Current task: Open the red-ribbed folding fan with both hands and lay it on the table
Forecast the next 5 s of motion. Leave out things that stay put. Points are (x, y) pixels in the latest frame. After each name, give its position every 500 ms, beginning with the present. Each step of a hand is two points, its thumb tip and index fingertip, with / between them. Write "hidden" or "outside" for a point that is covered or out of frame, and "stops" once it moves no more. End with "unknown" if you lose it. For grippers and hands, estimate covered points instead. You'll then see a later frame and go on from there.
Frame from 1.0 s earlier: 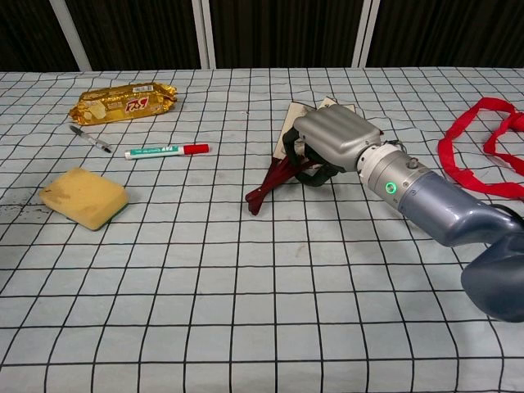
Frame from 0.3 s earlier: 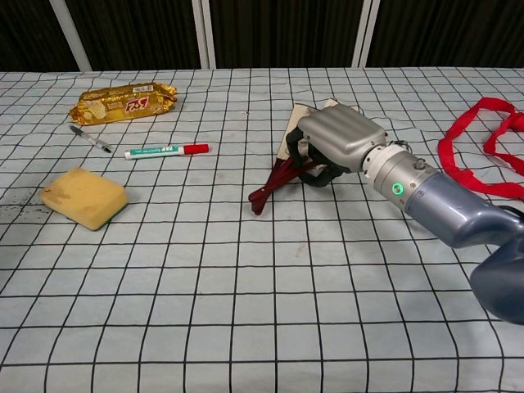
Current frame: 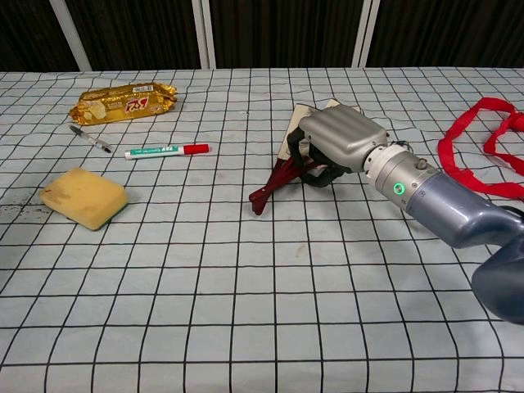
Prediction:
red-ribbed folding fan: (309, 147) (297, 133) (264, 93) (246, 73) (251, 51) (243, 30) (235, 25) (221, 26) (214, 29) (219, 19) (265, 14)
left robot hand: outside outside outside outside (34, 78)/(28, 14) (112, 61)/(106, 4) (152, 56)/(154, 16) (184, 64)/(178, 45) (187, 63)/(179, 55) (169, 51)/(163, 39) (156, 32)/(152, 20)
right robot hand: (301, 175)/(300, 166) (282, 143)/(284, 134) (250, 81)/(251, 66) (236, 39)/(238, 21) (232, 10)/(233, 0) outside outside outside outside outside outside

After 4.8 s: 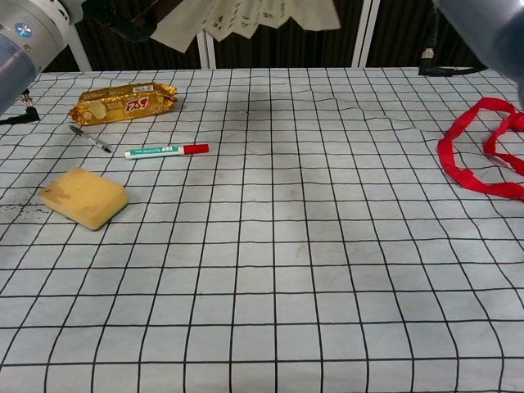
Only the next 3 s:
red-ribbed folding fan: (246, 7) (295, 26) (326, 50) (339, 68) (338, 86) (300, 120) (282, 151)
left robot hand: (156, 28)/(151, 16) (157, 39)/(153, 26) (159, 53)/(155, 40) (164, 71)/(160, 60) (168, 90)/(163, 79) (159, 117)/(158, 107) (132, 163)/(149, 123)
right robot hand: outside outside (408, 17)/(410, 5) (419, 42)/(421, 26) (431, 70)/(428, 39) (459, 118)/(448, 33) (492, 139)/(488, 35)

